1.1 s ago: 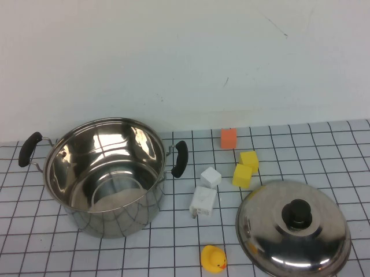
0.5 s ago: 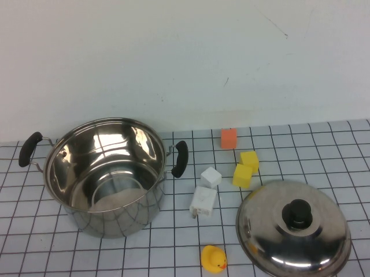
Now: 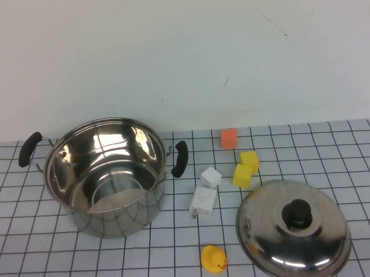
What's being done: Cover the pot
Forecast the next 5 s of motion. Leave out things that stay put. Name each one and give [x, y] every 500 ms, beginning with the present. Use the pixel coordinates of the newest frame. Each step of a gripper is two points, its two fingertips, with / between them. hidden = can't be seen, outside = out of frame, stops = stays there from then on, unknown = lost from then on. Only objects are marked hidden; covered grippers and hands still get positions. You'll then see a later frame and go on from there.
steel pot lid with black knob: [293, 229] [293, 229] [293, 229] [293, 229] [293, 229] [293, 230] [294, 204] [279, 149] [215, 133] [130, 148] [104, 154]
robot's right gripper: outside outside outside [333, 154]/[365, 143] [291, 201]/[316, 193] [278, 208]/[301, 200] [286, 210]/[303, 204] [296, 122]/[317, 113] [164, 103]/[182, 90] [98, 128]/[114, 116] [85, 131]/[101, 120]

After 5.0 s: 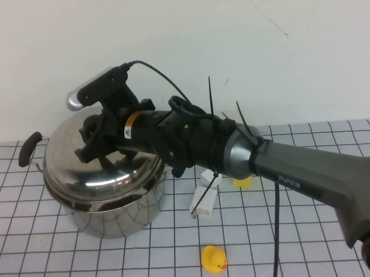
steel pot lid with black knob: [104, 154] [106, 160] [101, 162] [102, 163] stops
robot's right gripper: [85, 131]/[101, 120] [86, 138]/[102, 126] [83, 141]/[99, 130] [85, 140]/[101, 129] [87, 141]/[103, 130] [84, 128]/[108, 112] [168, 89]/[168, 88] [303, 146]/[303, 146] [356, 208]/[356, 208] outside outside

